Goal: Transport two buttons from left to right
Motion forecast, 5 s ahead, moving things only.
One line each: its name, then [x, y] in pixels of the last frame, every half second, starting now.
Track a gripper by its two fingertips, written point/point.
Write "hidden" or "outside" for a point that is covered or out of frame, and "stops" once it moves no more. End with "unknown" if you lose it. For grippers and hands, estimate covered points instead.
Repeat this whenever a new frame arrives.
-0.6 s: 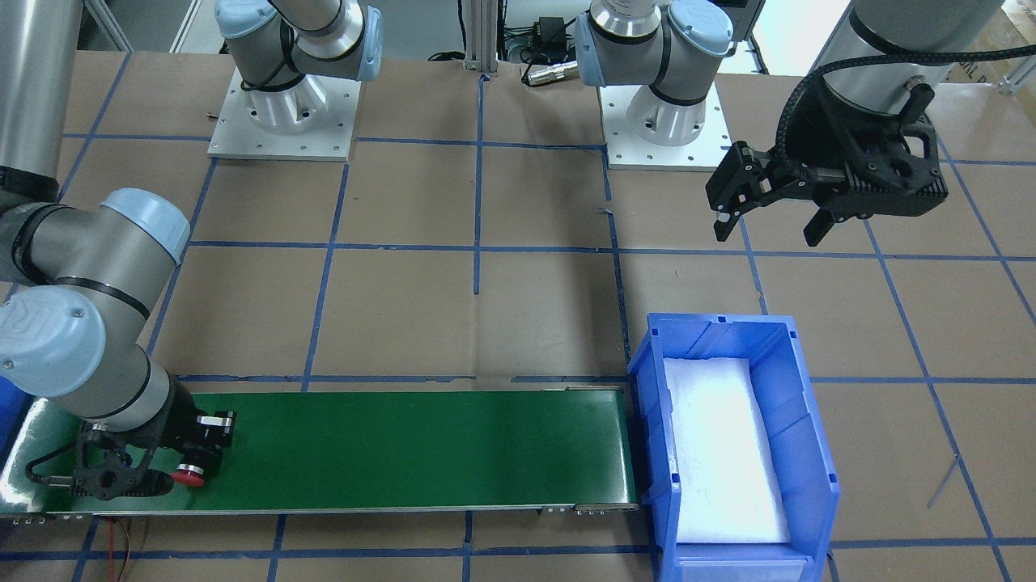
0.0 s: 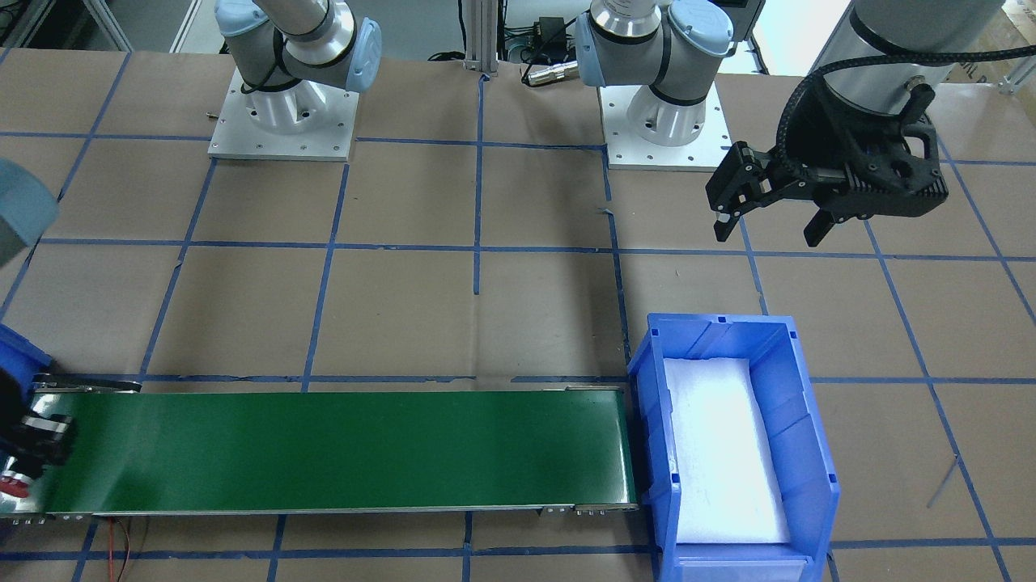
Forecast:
robot's right gripper: [65, 461]/[30, 456] outside outside outside outside outside outside outside [122, 194]/[31, 180] [253, 219]/[165, 208] [260, 225]/[172, 216]

